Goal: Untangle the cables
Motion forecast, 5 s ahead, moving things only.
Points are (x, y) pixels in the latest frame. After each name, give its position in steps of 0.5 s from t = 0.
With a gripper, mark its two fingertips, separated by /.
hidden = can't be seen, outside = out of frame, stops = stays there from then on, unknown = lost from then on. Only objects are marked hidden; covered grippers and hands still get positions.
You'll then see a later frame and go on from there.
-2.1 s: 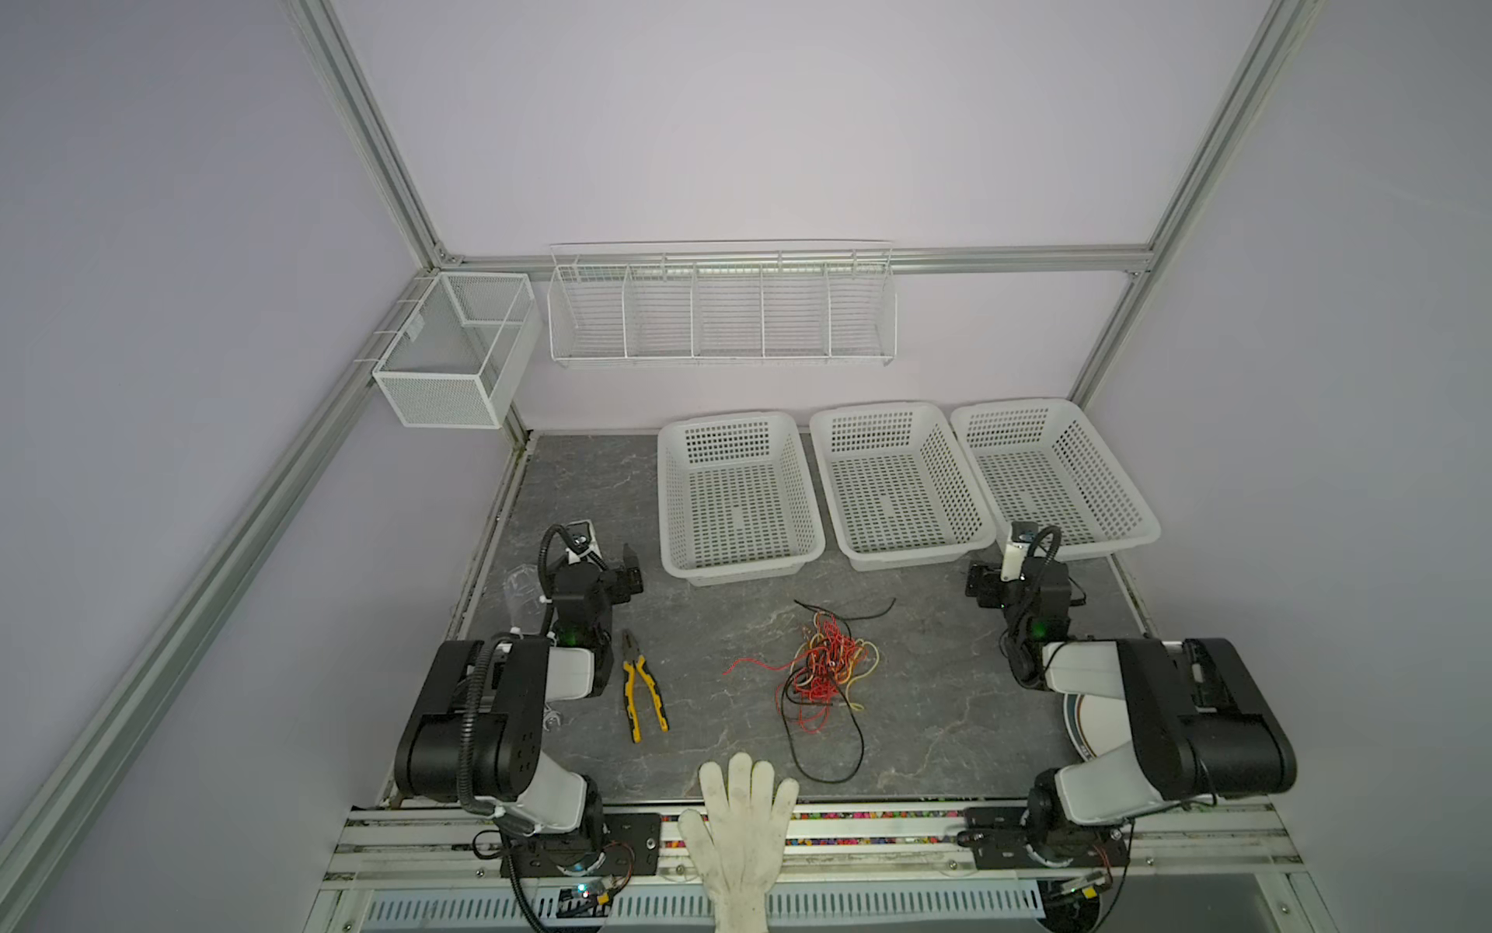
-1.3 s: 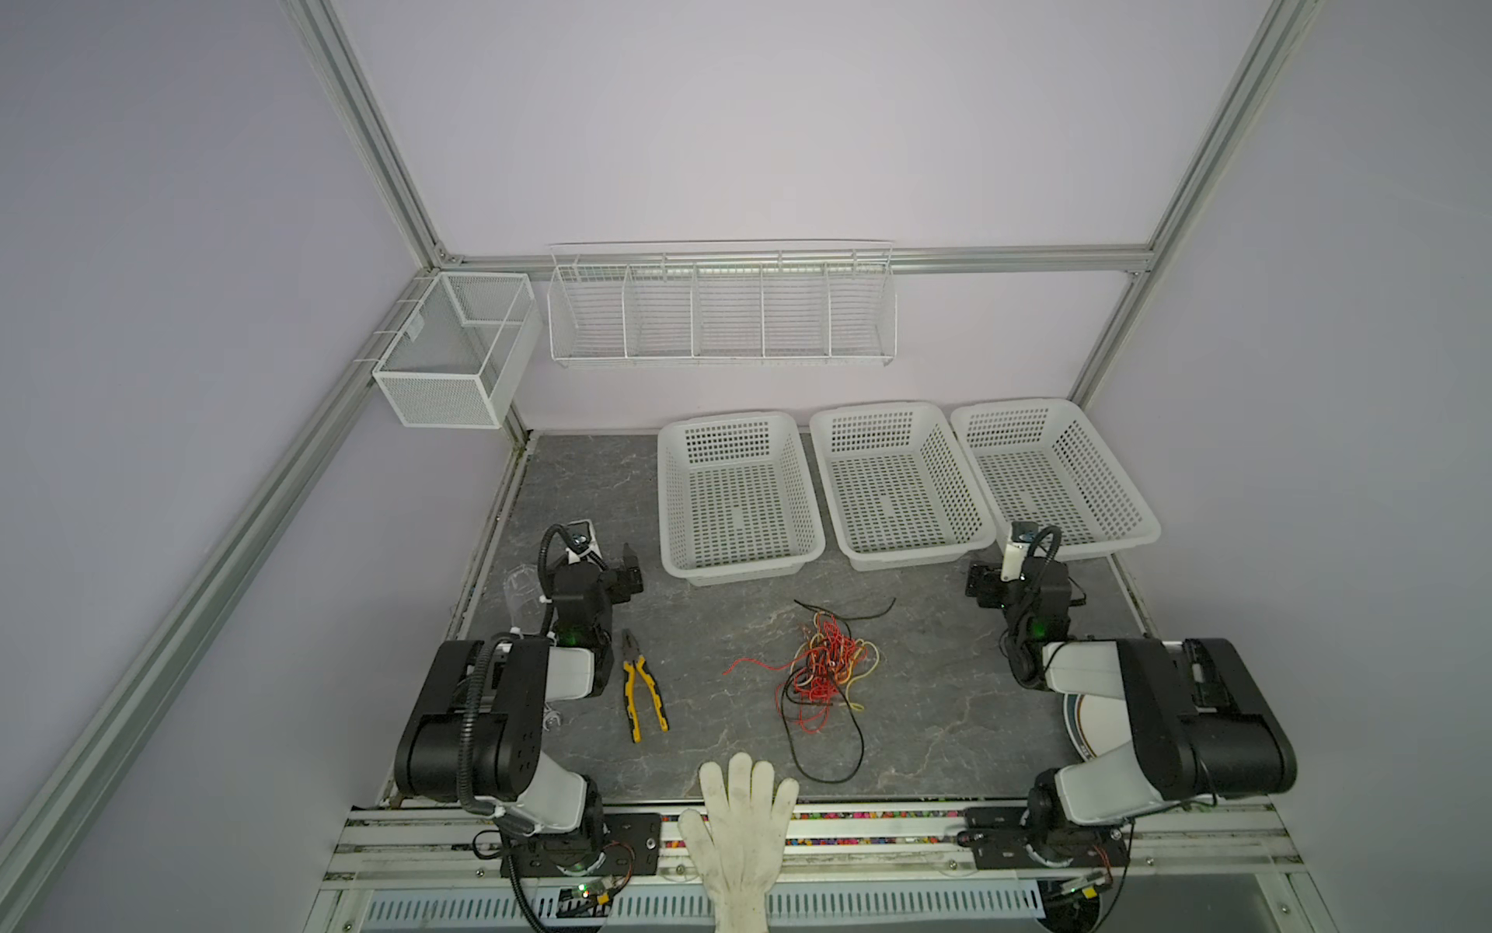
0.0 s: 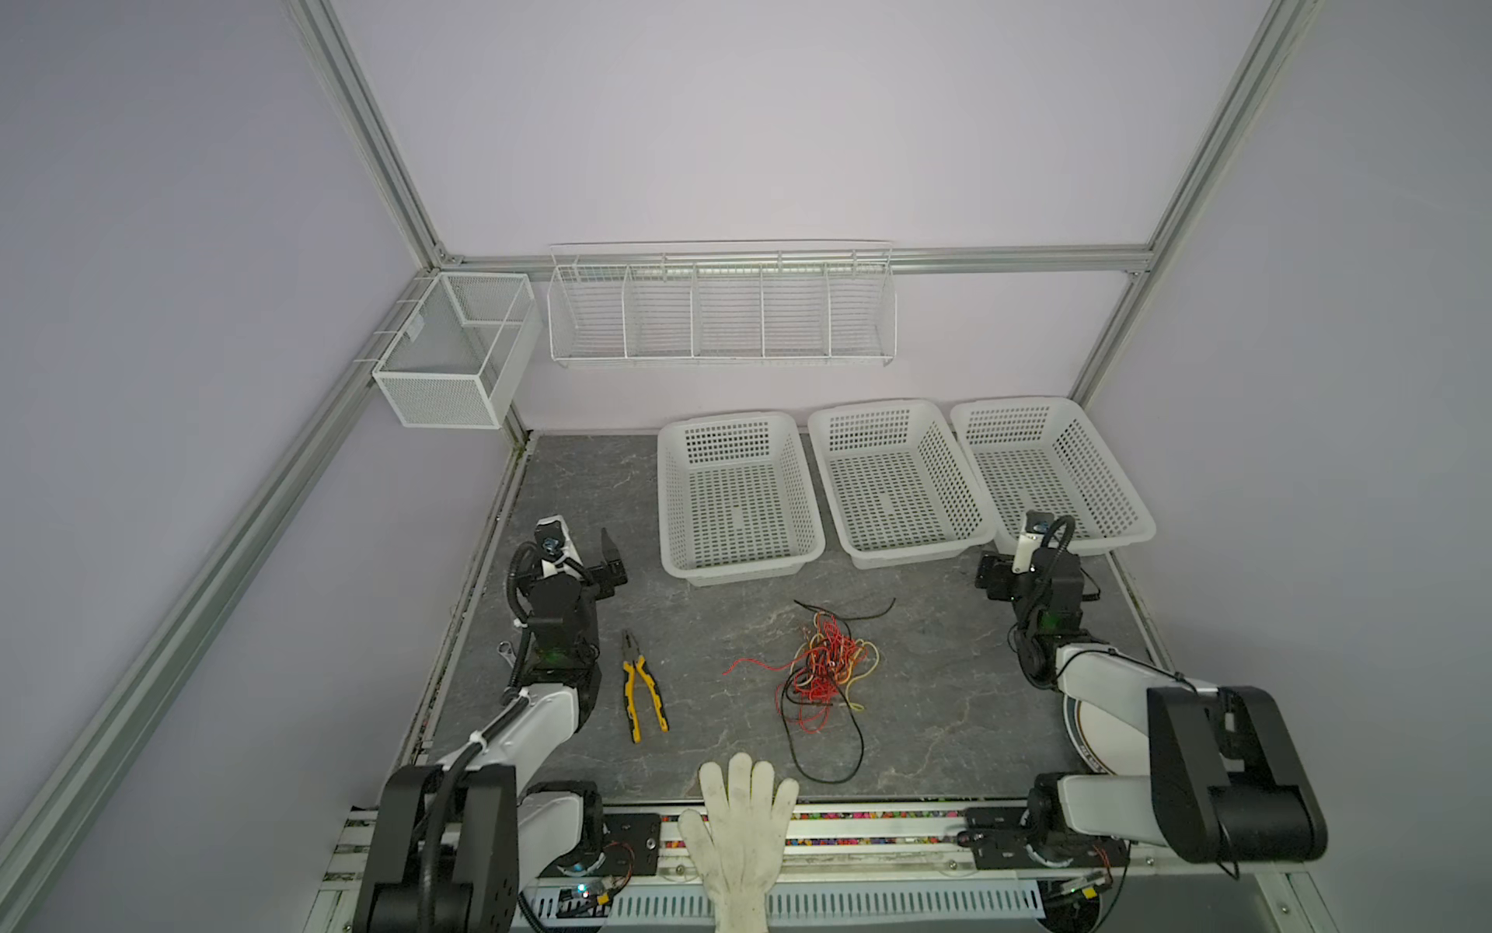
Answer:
black cable: (832, 625) (832, 625) (832, 625) (832, 625) (827, 612) (808, 568) (822, 538) (832, 494) (861, 464) (895, 444) (962, 408)
black cable: (821, 721) (821, 721) (821, 721) (821, 721) (817, 718) (793, 696) (767, 687) (765, 681) (764, 680) stops
robot's left gripper: (541, 548)/(603, 534) (582, 560)/(646, 553) (703, 605)/(758, 621) (734, 602)/(788, 619) stops
robot's right gripper: (986, 547)/(1038, 552) (945, 543)/(997, 541) (861, 594)/(903, 578) (840, 623)/(855, 616) (827, 614)/(828, 613) (812, 544)/(813, 543) (830, 512)/(831, 511) (840, 460)/(841, 459) (878, 411)/(880, 410) (935, 371)/(938, 370) (997, 344)/(999, 344)

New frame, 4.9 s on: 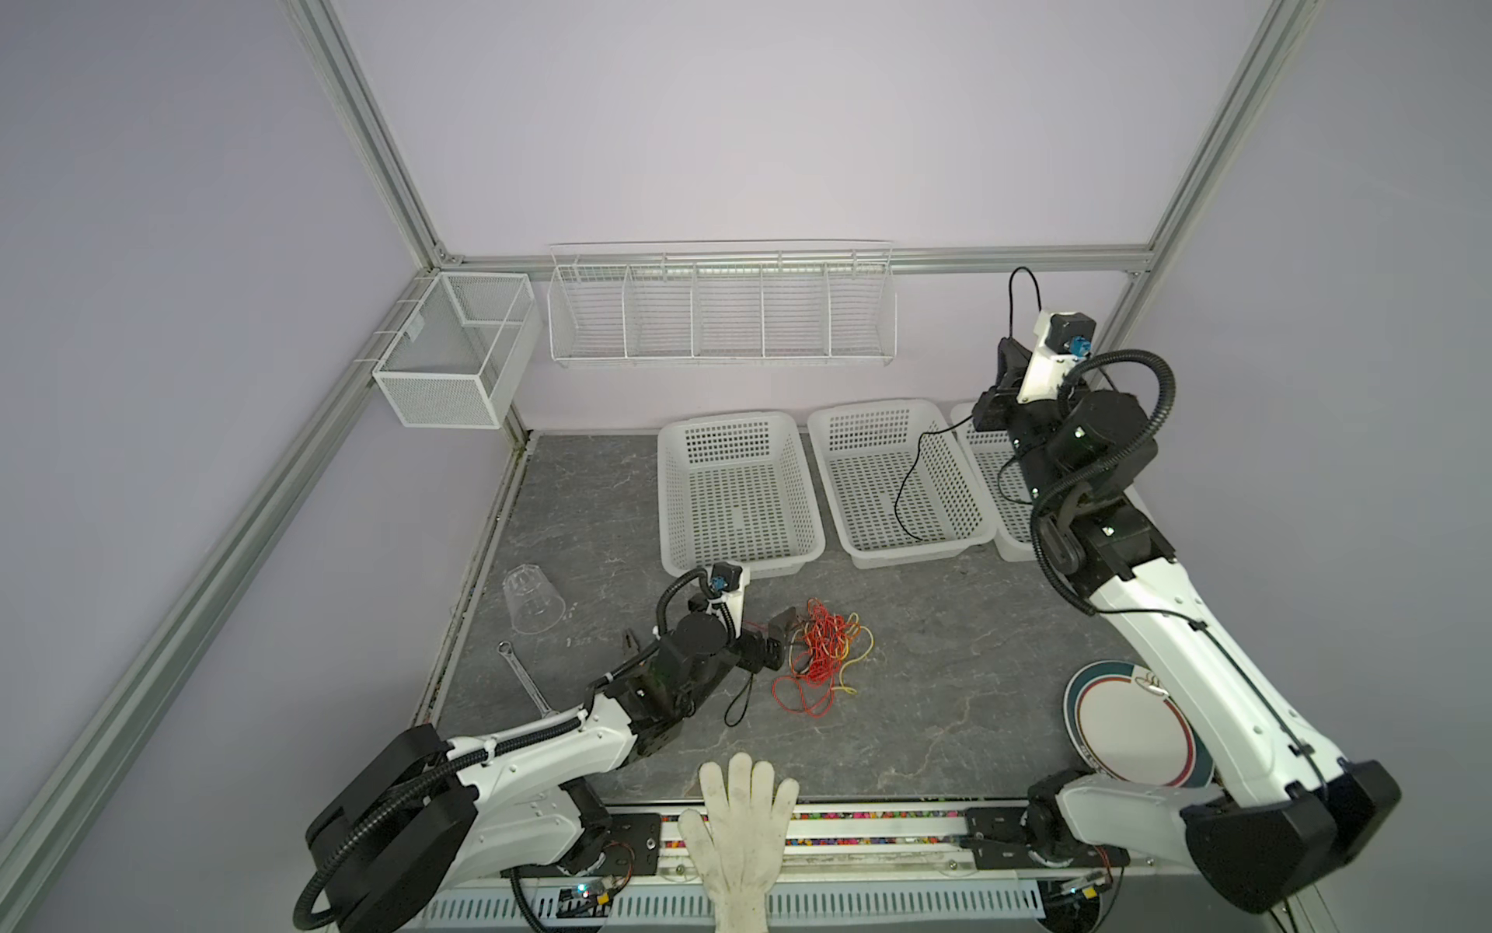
black cable: (970, 401) (914, 455) (884, 508) (893, 499) stops
black cable: (758, 669) (758, 669) (758, 669) (758, 669) (758, 666) (760, 659) (764, 648) (765, 641) (758, 626) (745, 594) (734, 584)
red cable bundle with clips: (821, 653) (821, 653) (821, 653) (821, 653) (821, 653) (821, 653) (819, 651) (809, 653) (813, 650) (843, 647) (855, 650)
robot's left gripper: (737, 593)/(792, 612) (739, 596)/(793, 615) (739, 592)/(793, 610) (730, 598)/(786, 618) (723, 627)/(776, 651) (733, 664)/(765, 678) (757, 650)/(758, 650) (774, 616)/(776, 617) (776, 601)/(777, 601) (706, 562)/(708, 563) (691, 553)/(692, 554)
robot's right gripper: (1001, 342)/(1003, 342) (935, 416)/(937, 416) (894, 492)/(897, 492) (879, 494)/(910, 493) (862, 521)/(900, 509) (860, 544)/(898, 529) (840, 592)/(874, 573) (814, 644)/(853, 620) (829, 635)/(831, 634) (863, 634)/(865, 633) (869, 634)/(885, 629)

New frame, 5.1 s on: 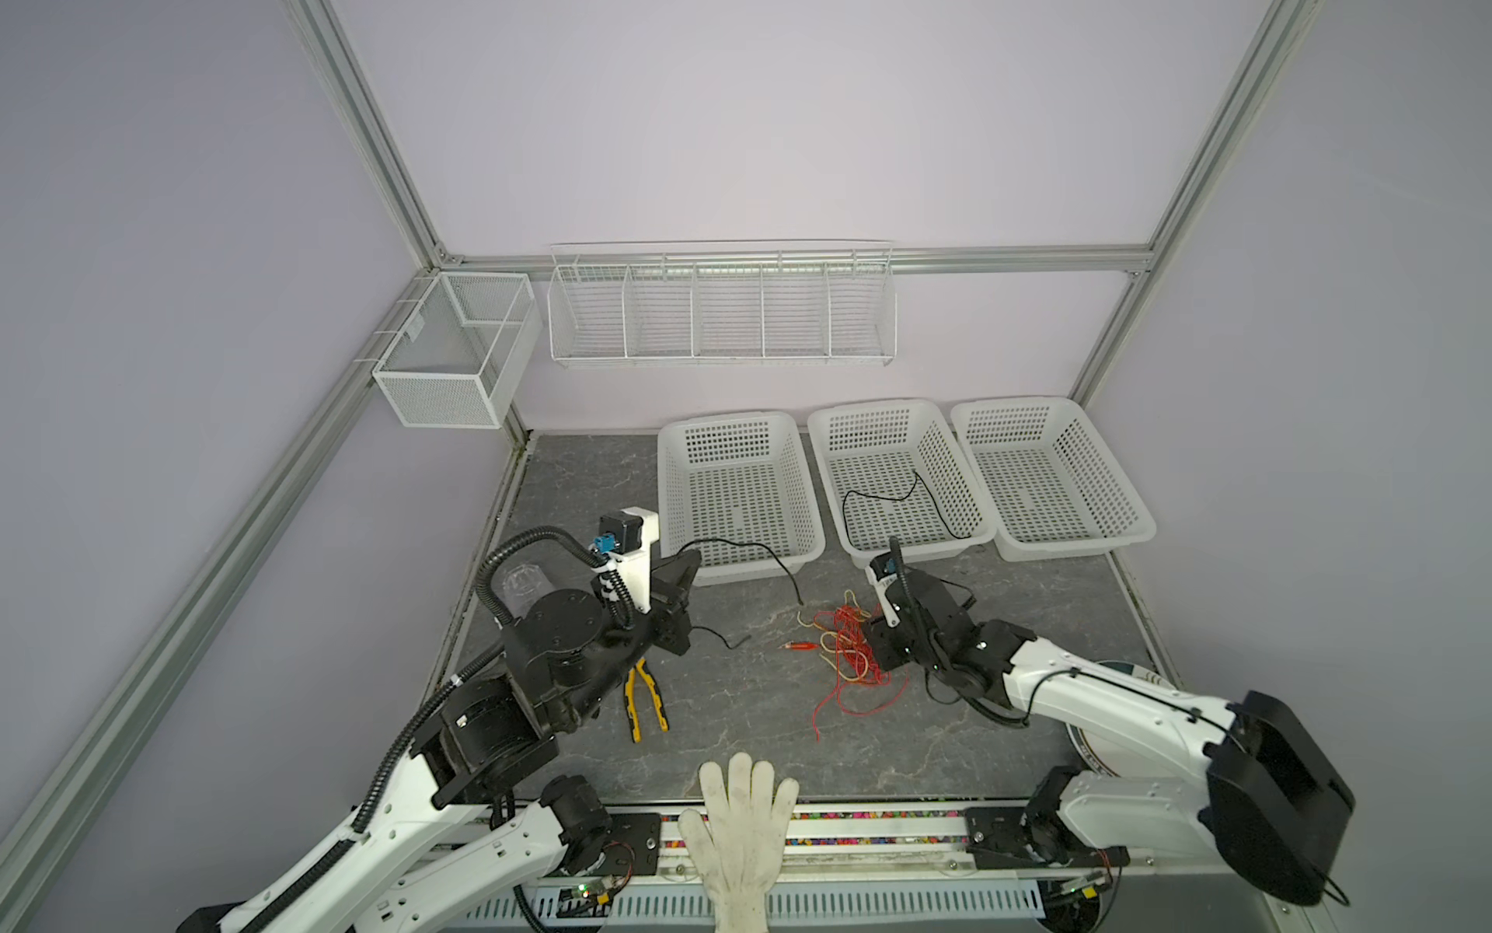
black cable: (732, 583) (788, 588) (796, 592) (805, 596) (846, 527) (902, 443) (919, 431) (890, 468) (900, 472) (882, 466) (884, 464)
robot's left gripper: (699, 553)/(700, 554) (773, 562)/(774, 563) (809, 574)/(810, 575) (797, 578)/(798, 579) (757, 560)/(808, 593) (751, 561)/(803, 592) (750, 565)/(801, 595) (749, 566)/(801, 595) (742, 591)/(794, 616) (749, 597)/(799, 620) (759, 619)/(805, 639)
robot's right gripper: (863, 627)/(886, 618) (832, 595)/(860, 554) (803, 599)/(820, 567) (814, 555)/(815, 553) (840, 485)/(841, 484) (936, 409)/(937, 408) (945, 403)/(946, 403) (909, 451)/(910, 451) (899, 482)/(922, 484) (898, 481)/(947, 483) (867, 612)/(906, 602)

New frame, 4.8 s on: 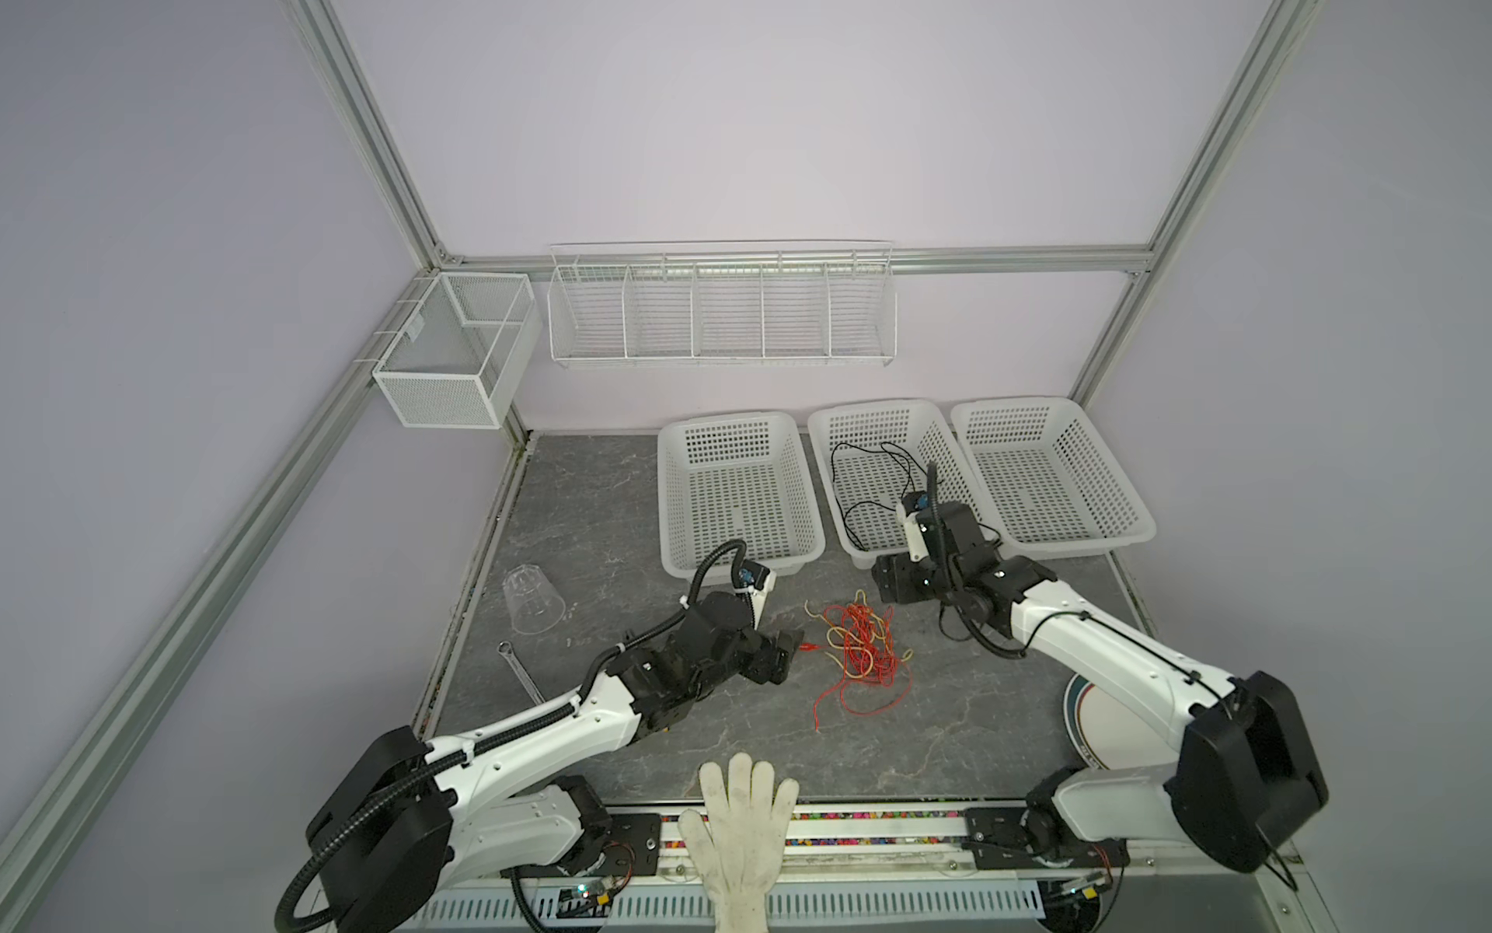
yellow cable: (846, 632) (846, 634) (851, 629) (855, 625) (850, 623) (846, 620) (855, 613) (863, 606) (860, 604) stops
red cable bundle with clips: (865, 651) (865, 653) (867, 653) (870, 652) (872, 647) (874, 641) (876, 631) (879, 620) stops
robot's left gripper: (753, 614)/(800, 636) (772, 615)/(816, 635) (779, 619)/(822, 641) (775, 598)/(823, 623) (774, 593)/(822, 619) (771, 596)/(819, 621) (752, 591)/(800, 609) (756, 596)/(806, 616) (776, 594)/(824, 621) (788, 591)/(829, 636) (803, 590)/(835, 629)
robot's right gripper: (874, 572)/(917, 565) (859, 621)/(894, 611) (860, 617)/(861, 617) (849, 611)/(864, 601) (858, 608)/(876, 600) (853, 601)/(855, 600) (856, 591)/(857, 590) (882, 577)/(883, 575) (885, 578)/(886, 577) (875, 571)/(876, 570) (864, 578)/(865, 577)

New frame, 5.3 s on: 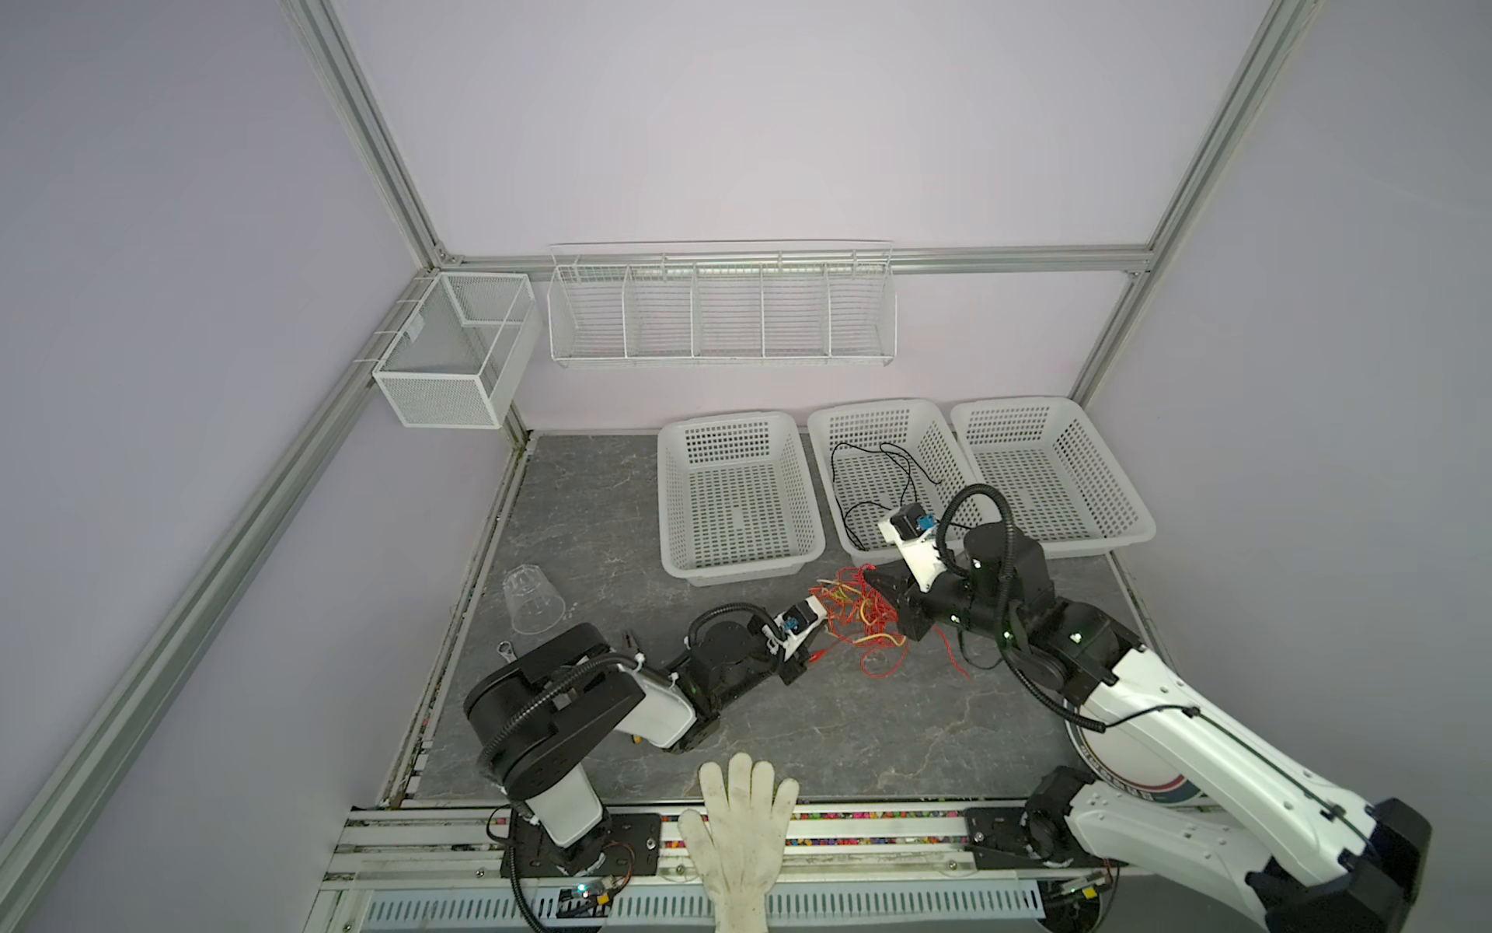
yellow cable: (849, 604) (837, 603) (800, 593) (738, 559) (732, 536) (742, 509) (739, 514) stops
yellow cable: (877, 625) (886, 618) (897, 614) (893, 606) (869, 613) (854, 617) (851, 618) (853, 616) (848, 623) stops
red cable bundle with clips: (872, 613) (887, 614) (905, 633) (925, 637) (910, 631) (894, 632) (889, 630) (888, 628) (883, 627) (876, 620) (870, 611)
robot's left gripper: (823, 612)/(829, 620) (818, 618)/(819, 619) (768, 608)/(770, 608) (703, 587)/(704, 587) (711, 581)/(713, 582) (721, 502)/(722, 502) (736, 517)/(738, 517) (728, 515)/(757, 522) (765, 542)/(795, 564) (793, 574)/(818, 603) (816, 591)/(837, 621)
robot's right gripper: (865, 575)/(866, 573) (888, 554)/(889, 553) (925, 579)/(927, 579) (954, 586)/(955, 586) (916, 582)/(918, 582) (899, 582)/(901, 582) (898, 583)/(899, 583) (898, 581)/(899, 580) (890, 581)/(891, 580) (878, 575)/(880, 574) (873, 567)/(874, 566)

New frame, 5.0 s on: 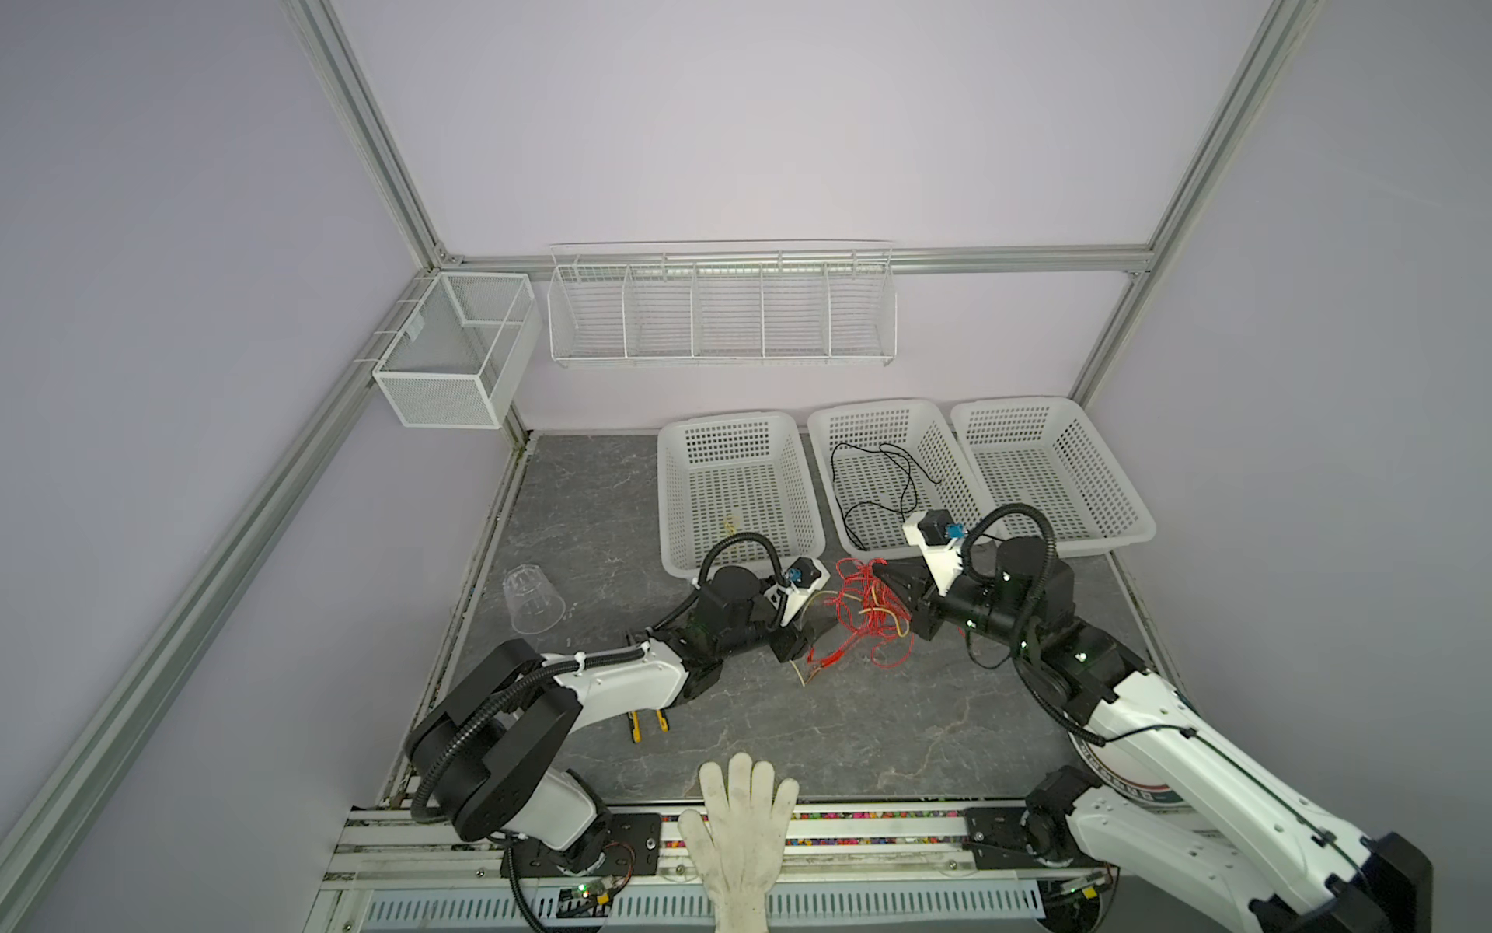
yellow cable: (846, 630) (851, 623) (848, 600) (815, 568) (751, 528) (716, 487) (725, 508) stops
red cable bundle with clips: (870, 611) (872, 604) (881, 605) (901, 620) (926, 633) (907, 627) (891, 630) (878, 631) (873, 623) (867, 610) (858, 620)
robot's left gripper: (816, 591)/(837, 621) (833, 590)/(834, 592) (806, 576)/(807, 577) (736, 546)/(737, 547) (676, 535)/(678, 536) (667, 506)/(669, 506) (692, 480)/(693, 480) (693, 504)/(711, 503) (706, 501)/(737, 505) (770, 544)/(798, 562) (800, 560)/(844, 606)
robot's right gripper: (873, 567)/(874, 566) (875, 565)/(876, 563) (893, 559)/(894, 559) (946, 574)/(948, 574) (960, 585)/(962, 585) (929, 581)/(930, 581) (910, 583)/(912, 583) (897, 584)/(899, 583) (893, 577)/(894, 576) (894, 548)/(895, 547) (856, 578)/(857, 577)

